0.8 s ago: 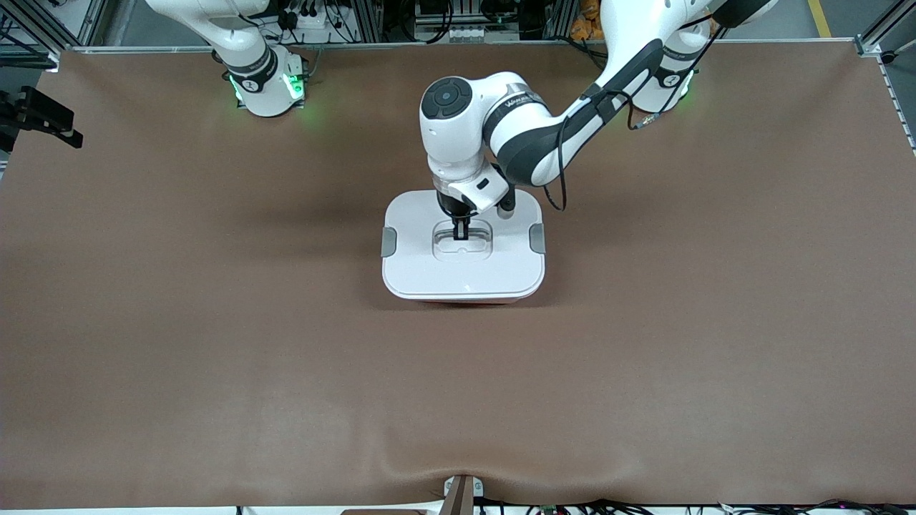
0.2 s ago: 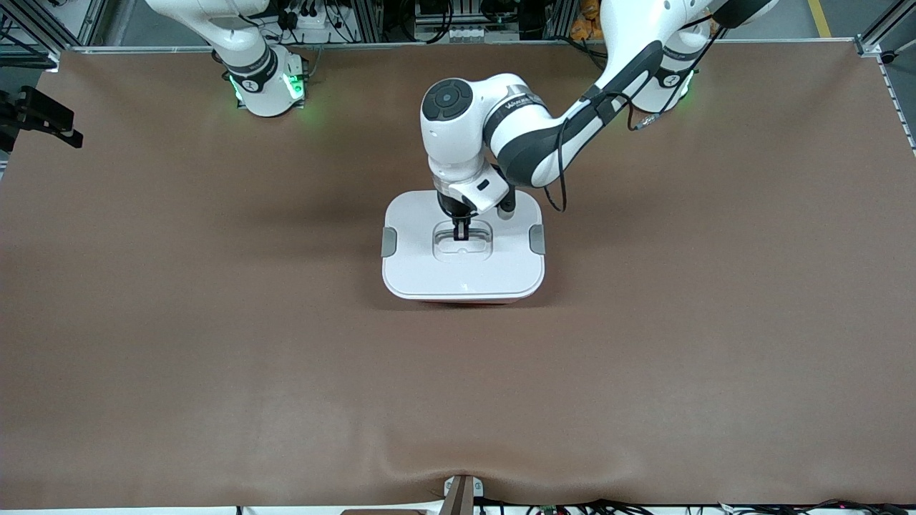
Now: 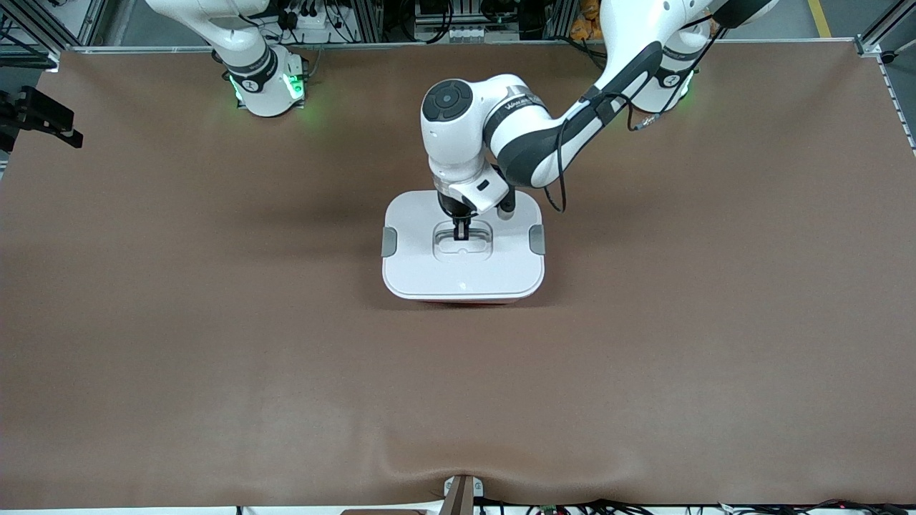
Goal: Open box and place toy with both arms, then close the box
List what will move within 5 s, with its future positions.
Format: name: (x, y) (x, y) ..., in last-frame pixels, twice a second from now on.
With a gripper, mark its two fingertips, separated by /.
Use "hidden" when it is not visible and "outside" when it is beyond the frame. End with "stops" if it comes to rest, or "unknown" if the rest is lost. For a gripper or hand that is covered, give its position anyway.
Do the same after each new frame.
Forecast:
robot's left gripper: (466, 232)/(466, 229) (466, 231)/(466, 228) (468, 231)/(468, 226) (470, 242)/(471, 212) (472, 248)/(472, 211) (473, 255)/(473, 217) (512, 268)/(513, 226) (561, 280)/(567, 234) (634, 295)/(648, 249) (711, 291)/(739, 250) (767, 279)/(805, 246)

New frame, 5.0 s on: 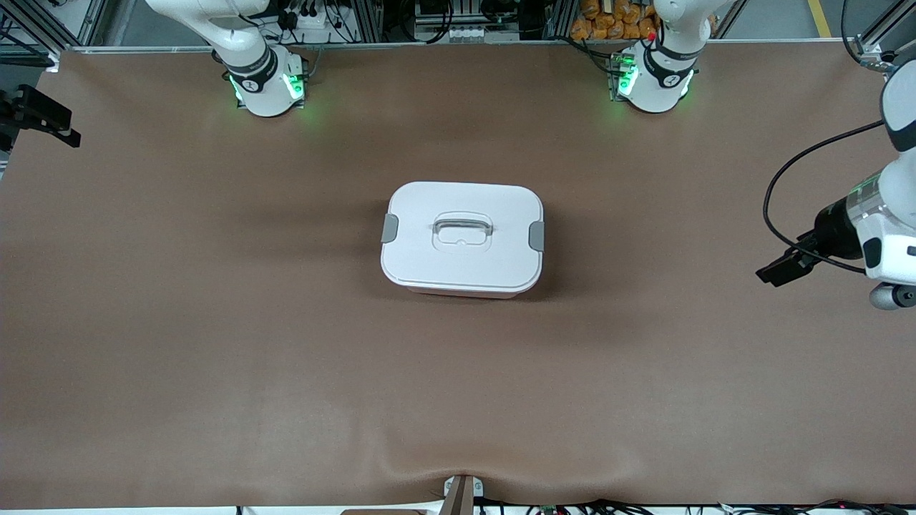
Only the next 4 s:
robot's left gripper: (769, 278)/(808, 245) (773, 262)/(823, 241) (780, 257)/(835, 243) (791, 247)/(851, 235) (789, 234)/(849, 221) (787, 217)/(847, 204) (789, 213)/(850, 200) stops

